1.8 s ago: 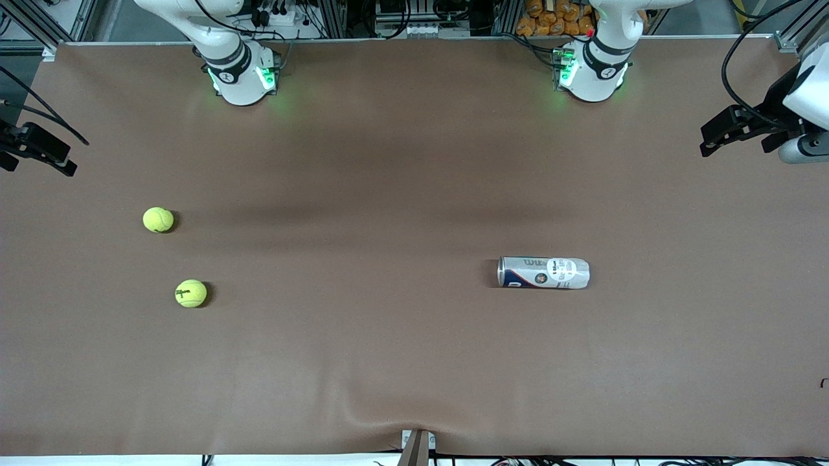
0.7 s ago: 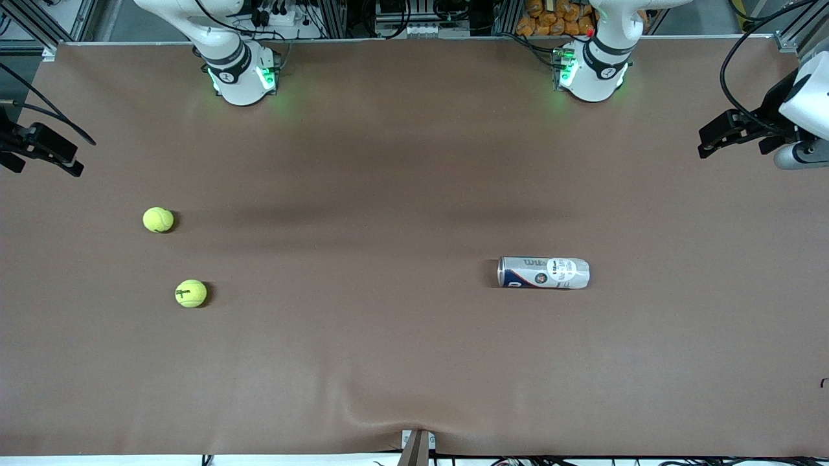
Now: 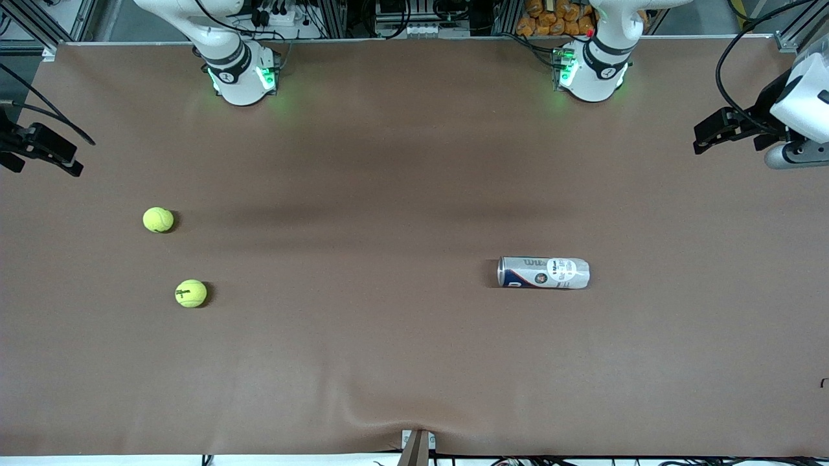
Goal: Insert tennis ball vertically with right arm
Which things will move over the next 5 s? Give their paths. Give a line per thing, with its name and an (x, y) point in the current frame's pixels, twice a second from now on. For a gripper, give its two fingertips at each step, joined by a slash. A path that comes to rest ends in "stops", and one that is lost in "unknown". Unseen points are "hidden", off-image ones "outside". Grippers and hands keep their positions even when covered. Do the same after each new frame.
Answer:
robot's left gripper: (696, 149)/(751, 143) (693, 150)/(748, 145) (671, 161)/(724, 159) (632, 176)/(685, 179) (638, 184)/(687, 195) (621, 184)/(665, 199) (598, 188)/(632, 210) (584, 213)/(603, 246) (596, 229)/(607, 264) (580, 237)/(589, 273) (555, 238)/(565, 271)

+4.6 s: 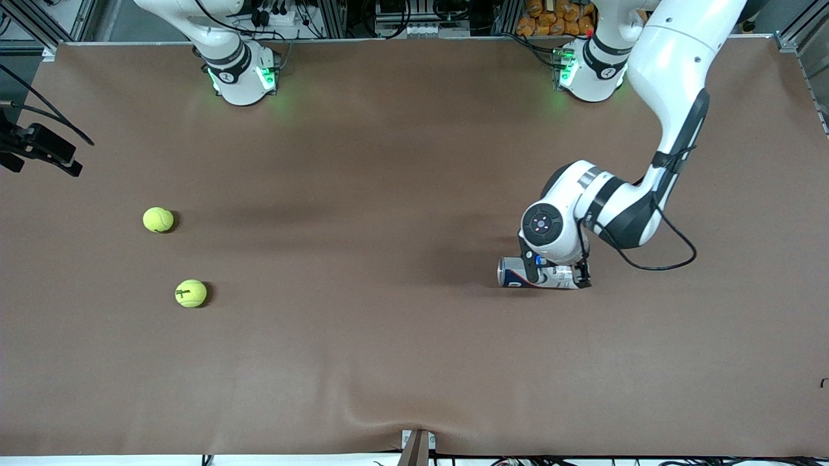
tennis ball can: (544, 273) (544, 273) (544, 273) (544, 273) (544, 273) (544, 273) (544, 273) (544, 275) (544, 277) (537, 280) (473, 274)
robot's left gripper: (576, 238)/(585, 273) (554, 239)/(564, 273) (555, 242)/(564, 276) (558, 245)/(566, 278) (560, 246)/(568, 280) (562, 250)/(571, 283) (559, 252)/(569, 284) (561, 255)/(569, 285) (562, 260)/(568, 283) (559, 264)/(565, 287) (491, 258)/(500, 283)

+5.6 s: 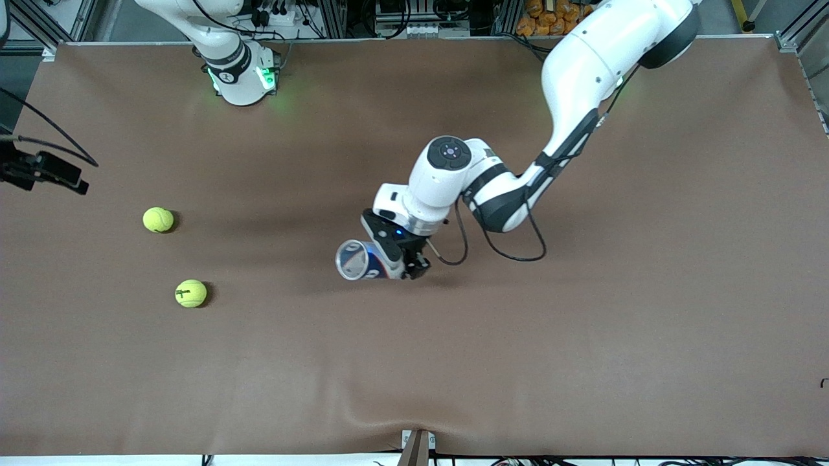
yellow tennis ball: (190, 294) (190, 294) (190, 294) (190, 294) (190, 294) (190, 294) (193, 301) (263, 265) (355, 227) (365, 230) (365, 232)
robot's left gripper: (389, 254)/(404, 277) (358, 251)/(373, 273) (360, 247)/(372, 269) stops
robot's right gripper: (34, 186)/(84, 189) (62, 243)/(108, 246) (102, 289)/(143, 292) (156, 304)/(192, 304) (168, 299)/(202, 299) (176, 298)/(201, 297) (180, 305)/(205, 305) (249, 265)/(276, 273) (342, 221)/(369, 231) (350, 223)/(376, 234) (345, 224)/(376, 238)

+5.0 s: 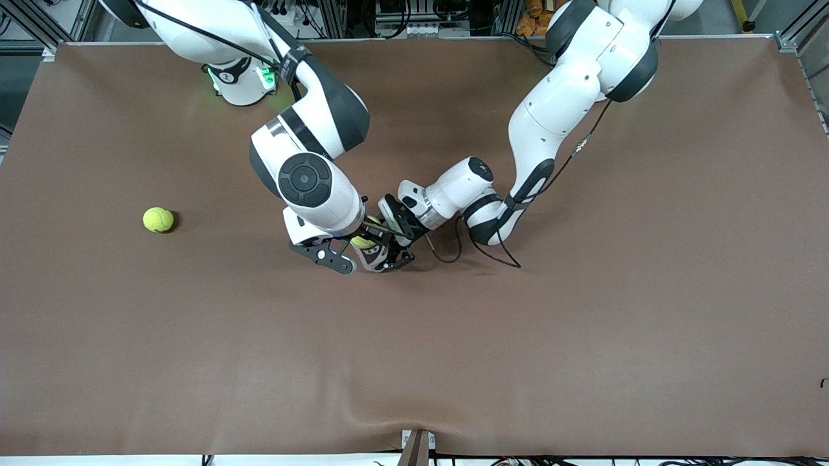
yellow tennis ball: (158, 220) (158, 220) (158, 220) (158, 220) (158, 220) (158, 220) (158, 220) (157, 220) (166, 226) (179, 234) (278, 222)
robot's right gripper: (344, 224)/(377, 238) (327, 227)/(365, 245) (219, 274)/(262, 285) (126, 283)/(166, 286) (108, 255)/(147, 255) (123, 220)/(158, 220) (125, 215)/(159, 214) (137, 218)/(163, 218) (144, 219)/(166, 219) (149, 236)/(174, 238) (261, 216)/(287, 226)

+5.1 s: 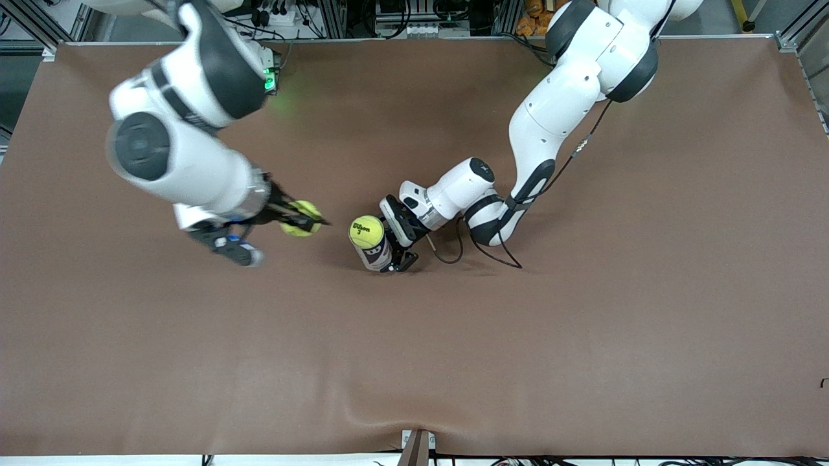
yellow tennis ball: (301, 219) (373, 215) (372, 217) (366, 225) (367, 232) (367, 237) (369, 240) stops
robot's left gripper: (365, 242)/(381, 271) (365, 242)/(381, 271) (365, 243)/(380, 271) (365, 243)/(380, 271) (365, 244)/(379, 270) (365, 242)/(381, 271) (366, 243)/(381, 272) (375, 244)/(391, 272) (388, 244)/(405, 271) (409, 247)/(428, 274) (437, 269)/(460, 294)
robot's right gripper: (287, 212)/(312, 224) (363, 206)/(387, 221) (357, 209)/(381, 223) (349, 214)/(372, 229) (350, 220)/(373, 235) (349, 224)/(377, 242) (323, 229)/(358, 253) (185, 278)/(228, 290) (51, 227)/(103, 234) (29, 149)/(88, 155) (35, 163)/(92, 168)

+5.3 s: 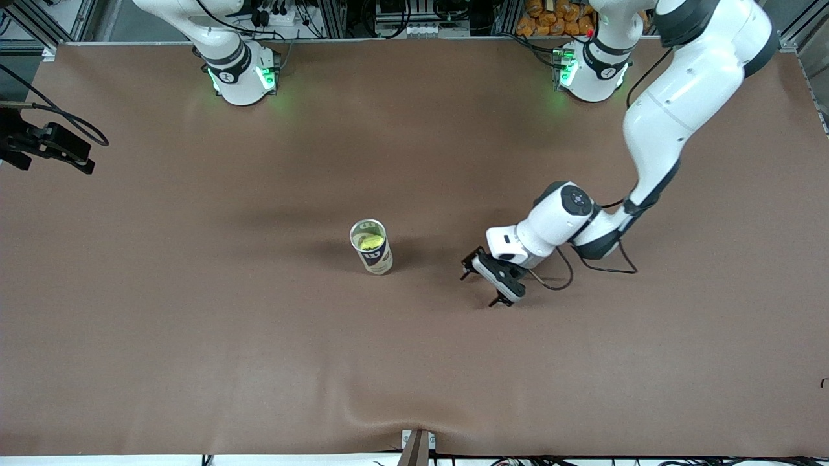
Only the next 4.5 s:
robot's left gripper: (464, 279)/(491, 303) (514, 286)/(548, 308) (606, 279)/(650, 296) (660, 262)/(714, 275) (715, 244)/(777, 250) (727, 231)/(788, 232) (727, 191)/(788, 186) (728, 161)/(785, 153) stops

